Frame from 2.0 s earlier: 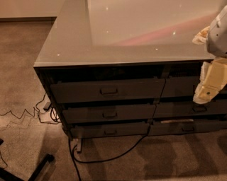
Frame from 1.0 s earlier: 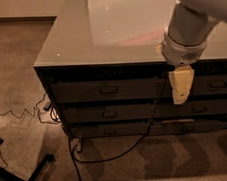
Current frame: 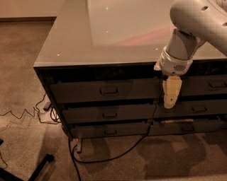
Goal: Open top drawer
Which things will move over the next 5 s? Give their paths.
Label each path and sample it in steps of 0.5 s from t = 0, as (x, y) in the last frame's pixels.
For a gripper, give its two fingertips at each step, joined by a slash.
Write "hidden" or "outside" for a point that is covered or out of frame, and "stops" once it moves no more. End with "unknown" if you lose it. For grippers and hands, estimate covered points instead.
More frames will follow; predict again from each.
robot gripper: (155, 68)/(168, 107) (152, 72)/(168, 110) (150, 76)/(167, 113) (140, 76)/(158, 114) (131, 76)/(150, 114) (125, 79)/(143, 115) (128, 80)/(142, 115) (132, 77)/(139, 112) (133, 76)/(135, 109) (133, 77)/(136, 110) (132, 79)/(137, 113)

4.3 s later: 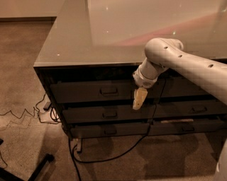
gray drawer with metal handle: (108, 88) (108, 88) (108, 88) (108, 88) (108, 88) (108, 88) (108, 88) (108, 90) (109, 95) (109, 97) (109, 98)
green snack bag: (109, 72) (109, 72) (109, 72) (109, 72) (109, 72) (109, 72) (109, 72) (109, 74) (108, 79) (108, 81) (108, 83)
robot gripper: (134, 76)/(136, 109) (132, 78)/(136, 112) (131, 78)/(136, 111) (131, 77)/(134, 109) (131, 75)/(133, 106) (130, 77)/(132, 108) (129, 78)/(131, 107) (130, 81)/(132, 103) (133, 90)/(134, 100) (135, 90)/(137, 108) (136, 89)/(141, 116)

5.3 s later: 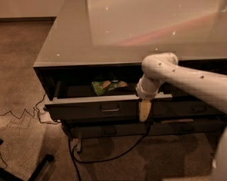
gray drawer with metal handle: (109, 99) (109, 100) (109, 103) (109, 106) stops
green snack bag: (108, 84) (108, 86) (108, 89) (109, 92) stops
robot gripper: (137, 89)/(143, 121) (141, 95)/(146, 130) (142, 102)/(146, 123) (144, 108)/(146, 120) (144, 109)/(146, 122) (144, 108)/(146, 120) (144, 108)/(146, 121) (142, 103)/(148, 126) (140, 99)/(149, 131) (138, 96)/(150, 134) (135, 96)/(149, 135)

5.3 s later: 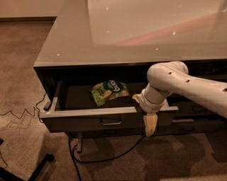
gray drawer with metal handle: (109, 106) (109, 106) (109, 106) (110, 109) (110, 112) (110, 114) (110, 114) (110, 115) (110, 116) stops
green snack bag: (109, 92) (109, 92) (109, 92) (109, 96) (110, 99) (110, 101) (110, 102) (111, 103) (111, 104) stops
robot gripper: (134, 97)/(149, 135) (137, 101)/(151, 137) (140, 105)/(153, 139) (144, 111)/(154, 135) (148, 117)/(154, 131) (151, 121)/(155, 129) (152, 122)/(156, 130) (154, 123)/(157, 131) (155, 119)/(161, 138) (155, 112)/(166, 147) (154, 106)/(170, 151)

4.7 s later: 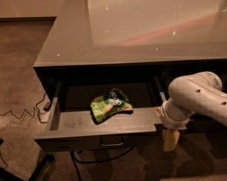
robot gripper: (155, 109)/(168, 151) (152, 103)/(168, 148) (146, 95)/(164, 139) (143, 94)/(159, 134) (144, 101)/(154, 127) (145, 109)/(150, 120) (146, 113)/(149, 116) (143, 115)/(145, 118) (138, 120)/(140, 123) (141, 122)/(143, 126) (143, 125)/(146, 128)

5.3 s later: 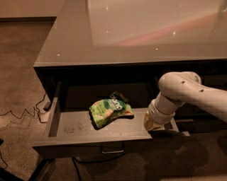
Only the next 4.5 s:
robot gripper: (145, 126)/(148, 129) (149, 128)/(151, 131) (153, 129)/(155, 133) (149, 124)/(152, 128) (145, 119)/(148, 123) (141, 116)/(144, 120) (142, 119)/(144, 123) (144, 124)/(147, 128) (145, 126)/(148, 129) (147, 130)/(150, 133)

